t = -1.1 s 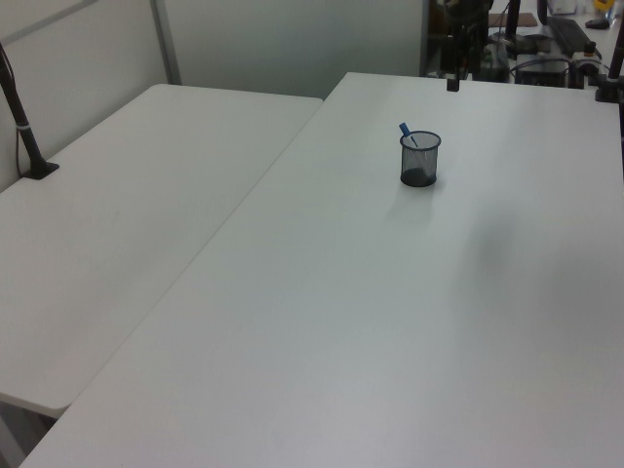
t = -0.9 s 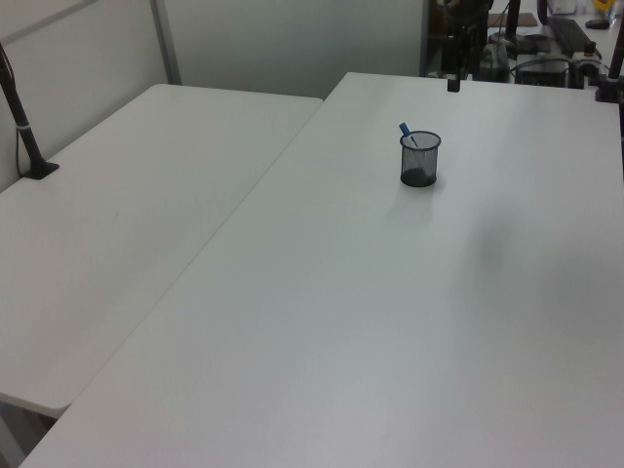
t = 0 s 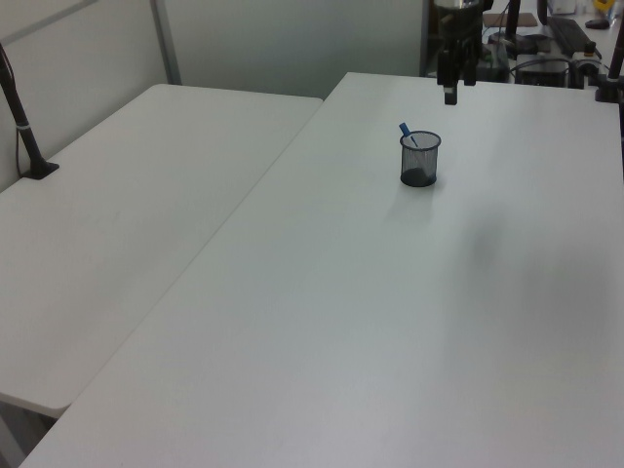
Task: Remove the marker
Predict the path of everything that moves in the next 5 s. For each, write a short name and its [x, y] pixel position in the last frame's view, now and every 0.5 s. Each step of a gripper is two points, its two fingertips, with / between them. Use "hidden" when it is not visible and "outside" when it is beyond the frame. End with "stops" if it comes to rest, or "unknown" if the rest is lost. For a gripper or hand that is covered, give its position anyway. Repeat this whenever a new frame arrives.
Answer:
blue-capped white marker: [416, 151] [416, 151] [416, 151] [416, 151] [416, 151] [416, 151] [415, 145] [401, 102] [415, 118] [446, 185] [459, 246]
gripper: [469, 86]/[452, 104] [445, 108]/[429, 127] [437, 86]/[418, 100] [418, 104]/[400, 117] [412, 116]/[398, 126] [409, 127]/[400, 134] [403, 124]/[400, 127] [391, 76]/[387, 78] [396, 72]/[392, 74] [422, 168]/[419, 171] [431, 234]/[430, 238]

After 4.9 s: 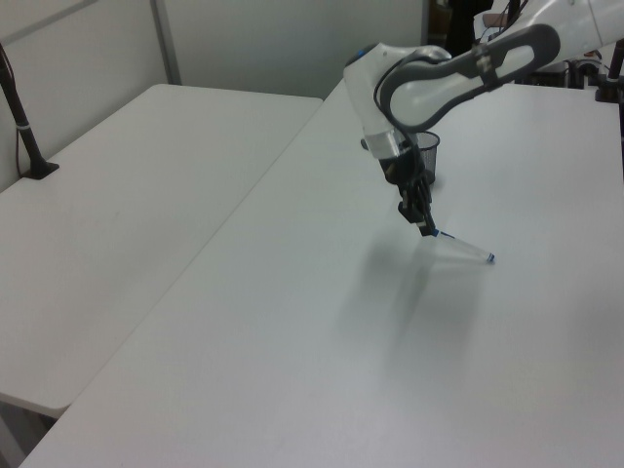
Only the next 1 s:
blue-capped white marker: [459, 245] [460, 257] [459, 264]
gripper: [431, 231]/[429, 235] [435, 236]/[431, 249] [430, 211]/[424, 231]

